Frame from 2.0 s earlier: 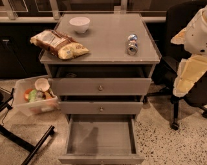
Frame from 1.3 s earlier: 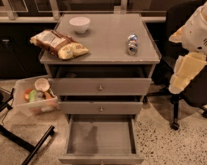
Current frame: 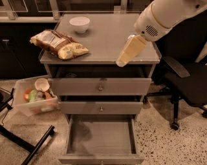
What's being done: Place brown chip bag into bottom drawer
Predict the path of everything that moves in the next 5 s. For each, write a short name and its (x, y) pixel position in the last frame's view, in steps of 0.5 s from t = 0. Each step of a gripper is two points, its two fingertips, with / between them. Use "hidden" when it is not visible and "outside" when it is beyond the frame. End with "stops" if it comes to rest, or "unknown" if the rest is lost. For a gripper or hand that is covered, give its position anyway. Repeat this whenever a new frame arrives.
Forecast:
robot gripper: (120, 64)/(137, 27) (106, 61)/(124, 26) (87, 56)/(105, 25) (73, 51)/(91, 24) (67, 50)/(85, 24) (62, 49)/(79, 24) (61, 46)/(78, 23) (61, 45)/(78, 23) (59, 44)/(78, 22) (56, 41)/(75, 20) (49, 38)/(69, 18)

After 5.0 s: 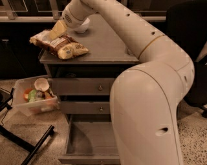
brown chip bag: (59, 44) (59, 44) (60, 44) (61, 43) (62, 43) (62, 43) (62, 42) (68, 38) (71, 36) (79, 40) (84, 43)
robot gripper: (49, 38)/(69, 18) (40, 42)/(61, 21) (39, 49)/(60, 28) (43, 53)/(60, 34) (51, 50)/(60, 37) (53, 48)/(59, 39) (55, 46)/(59, 39) (61, 40)/(66, 33) (65, 38)/(69, 30) (73, 42)/(77, 34) (78, 45)/(82, 36)

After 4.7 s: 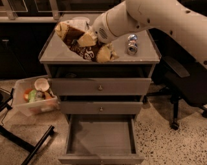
brown chip bag: (86, 42) (84, 44) (78, 59) (71, 84) (67, 109) (67, 111) (70, 121) (75, 135) (78, 139) (79, 140) (81, 141)
robot gripper: (80, 44)/(84, 35) (77, 45)/(82, 37) (72, 61)/(76, 53) (65, 86)/(69, 79) (60, 112)/(64, 106) (60, 114)/(64, 108) (64, 124)/(68, 118) (69, 137)/(73, 132) (72, 142)/(76, 136) (74, 142)/(77, 137) (76, 143)/(79, 138)

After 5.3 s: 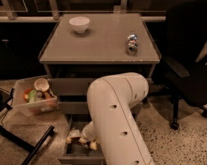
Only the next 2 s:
brown chip bag: (84, 139) (87, 139) (88, 140) (88, 141) (87, 143)
robot gripper: (80, 141)/(83, 136) (83, 141)/(87, 135) (85, 141)/(88, 134) (85, 141)/(88, 132) (85, 142)/(88, 130)

